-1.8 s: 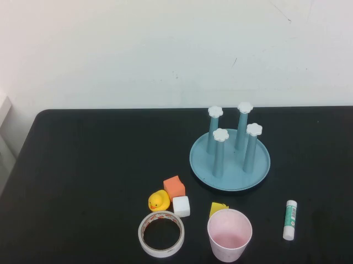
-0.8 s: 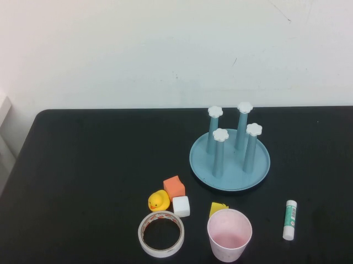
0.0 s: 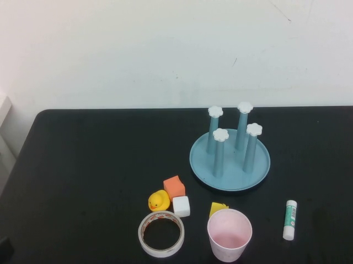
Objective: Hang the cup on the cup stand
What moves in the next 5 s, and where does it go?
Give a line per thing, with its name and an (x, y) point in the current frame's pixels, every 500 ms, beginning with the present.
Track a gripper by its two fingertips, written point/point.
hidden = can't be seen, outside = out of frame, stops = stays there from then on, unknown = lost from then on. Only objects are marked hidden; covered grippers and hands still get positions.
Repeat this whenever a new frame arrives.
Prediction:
pink plastic cup: (229, 235) (229, 235) (229, 235) (229, 235) (224, 233) (223, 194) (189, 181) (159, 144) (143, 117) (146, 117) (149, 118)
robot's left gripper: (1, 241)/(1, 241) (55, 202)/(55, 202) (173, 189)/(175, 192) (204, 202)/(223, 219) (210, 219)/(217, 224) (219, 192)/(219, 192) (176, 164)/(177, 164) (122, 109)/(123, 109) (130, 103)/(131, 104) (133, 103)/(134, 104) (133, 104)/(134, 104)
robot's right gripper: outside outside outside outside outside outside outside outside (273, 159)/(276, 185) (183, 92)/(191, 127) (145, 81)/(159, 116)

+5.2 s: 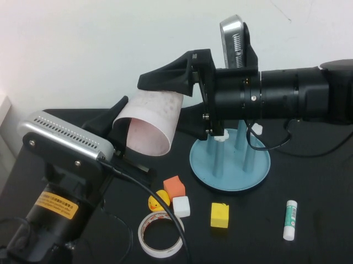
pink plastic cup: (151, 118) (151, 115) (199, 84) (211, 87) (213, 99) (215, 109) (214, 114) (213, 120) (212, 123) stops
robot's left gripper: (134, 104)/(135, 104) (134, 102)/(141, 105) (102, 130)/(127, 142) (91, 195)/(92, 195) (92, 198)/(92, 198) (89, 206)/(89, 206) (98, 215)/(99, 215) (90, 208)/(90, 208) (132, 208)/(132, 208) (48, 250)/(48, 250) outside
robot's right gripper: (143, 81)/(158, 116) (144, 84)/(157, 110) (193, 63)/(207, 73) (211, 79)/(231, 64) (199, 92)/(217, 77) (202, 104)/(221, 91) (205, 103)/(227, 91) (202, 75)/(218, 67) (212, 30)/(212, 30) (260, 47)/(260, 46) outside

